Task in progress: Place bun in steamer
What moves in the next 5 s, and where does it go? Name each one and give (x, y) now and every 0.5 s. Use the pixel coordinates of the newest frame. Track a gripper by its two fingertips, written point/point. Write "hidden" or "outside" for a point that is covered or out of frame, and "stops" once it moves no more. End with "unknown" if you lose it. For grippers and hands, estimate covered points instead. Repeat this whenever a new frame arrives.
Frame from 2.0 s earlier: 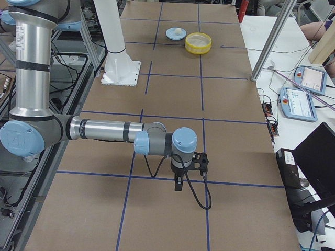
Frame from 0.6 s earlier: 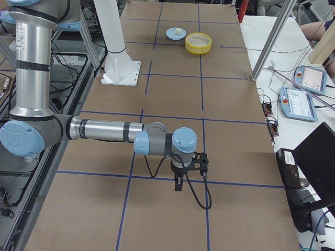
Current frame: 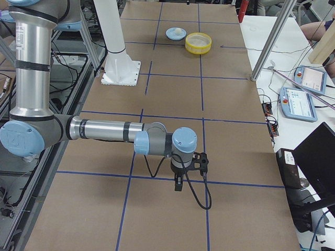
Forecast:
white bun: (177, 31) (177, 31) (177, 31) (177, 31) (177, 31) (177, 31) (177, 31) (184, 32) (191, 32) (197, 33) (197, 36)
robot's left gripper: (188, 6)/(187, 9) (183, 19)/(183, 23) (179, 26)/(179, 31) (178, 29)/(177, 34) (177, 31)/(176, 35) (178, 33)/(177, 37) (177, 34)/(177, 36) (179, 31)/(178, 32) (191, 29)/(191, 31) (196, 37)/(196, 39) (195, 42)/(195, 44)

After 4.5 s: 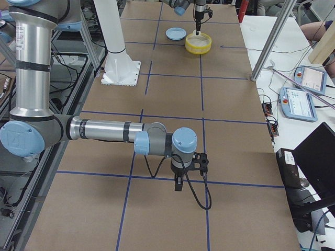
white bun: (197, 33) (197, 36) (197, 40) stops
robot's left gripper: (196, 37)/(196, 39) (195, 42)/(195, 44) (195, 43)/(195, 45) (196, 44)/(196, 46) (196, 44)/(196, 47) (200, 35)/(200, 40) (198, 17)/(198, 21) outside/(193, 3) outside outside outside

